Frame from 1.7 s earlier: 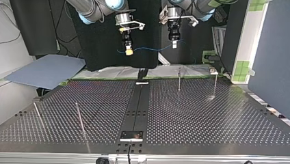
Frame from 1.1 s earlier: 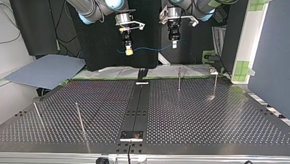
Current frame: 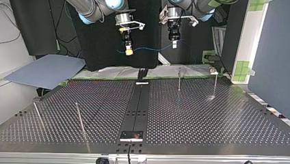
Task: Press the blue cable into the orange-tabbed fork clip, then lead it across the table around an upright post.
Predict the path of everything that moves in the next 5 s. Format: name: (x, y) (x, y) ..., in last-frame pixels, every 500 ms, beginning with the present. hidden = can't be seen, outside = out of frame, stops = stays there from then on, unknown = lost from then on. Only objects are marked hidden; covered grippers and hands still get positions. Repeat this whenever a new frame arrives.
blue cable: (160, 50) (160, 50) (160, 50) (160, 50) (160, 50) (160, 50) (161, 48) (162, 46) (163, 45) (163, 45) (160, 49)
robot's right gripper: (130, 52) (130, 52) (130, 52) (130, 52) (130, 52) (130, 52) (132, 48) (132, 47) (132, 47) (131, 49) (128, 59)

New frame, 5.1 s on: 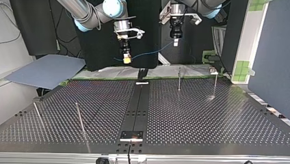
blue cable: (160, 50) (163, 57) (168, 59) (172, 60) (176, 59) (175, 59) (173, 62) (172, 65) (170, 68) stops
robot's left gripper: (176, 45) (179, 53) (183, 54) (189, 59) (195, 59) (192, 61) (191, 67) (191, 67) (190, 68) stops
robot's right gripper: (128, 60) (132, 62) (138, 64) (145, 65) (149, 62) (147, 59) (144, 61) (142, 67) (140, 68) (137, 69) (137, 70)

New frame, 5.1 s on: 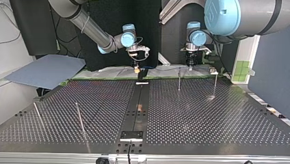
blue cable: (169, 69) (169, 69) (167, 69) (167, 69) (167, 69) (165, 69) (163, 70) (162, 71) (162, 72) (161, 74) (161, 75)
robot's left gripper: (191, 70) (191, 73) (191, 75) (190, 75) (190, 78) (191, 79) (192, 80) (192, 81) (193, 82) (192, 80) (194, 74)
robot's right gripper: (137, 70) (137, 70) (135, 71) (135, 72) (135, 75) (131, 78) (126, 81) (125, 81) stops

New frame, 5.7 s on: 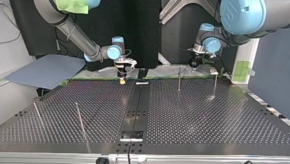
robot's left gripper: (192, 70) (191, 66) (191, 62) (187, 61) (182, 60) (181, 62) (181, 62) (175, 66) (169, 72) (170, 76) (170, 79)

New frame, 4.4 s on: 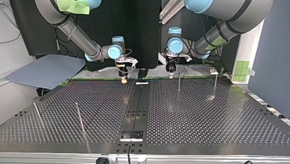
blue cable: (162, 77) (162, 77) (161, 78) (161, 78) (161, 78) (161, 78) (159, 79) (156, 83) (152, 90) (149, 96) (143, 103)
robot's left gripper: (170, 76) (171, 78) (169, 78) (168, 80) (169, 81) (171, 80) (168, 79) (163, 80) (161, 87) (162, 96) (156, 103)
robot's right gripper: (125, 80) (125, 80) (125, 80) (125, 80) (125, 79) (126, 79) (124, 83) (126, 86) (123, 93) (117, 102) (108, 113)

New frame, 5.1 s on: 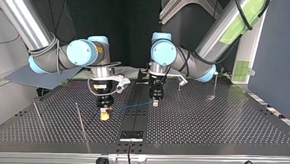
blue cable: (142, 104) (133, 112) (122, 121) (111, 124) (100, 124) (88, 125) (83, 123) (83, 120) (85, 119) (89, 119) (93, 119)
robot's left gripper: (156, 105) (151, 113) (141, 123) (128, 125) (115, 126) (108, 126) (105, 123) (105, 119) (109, 117) (113, 117) (113, 118)
robot's right gripper: (107, 114) (96, 118) (78, 124) (65, 125) (53, 125) (41, 125) (32, 125) (29, 122) (40, 118) (55, 111) (61, 107)

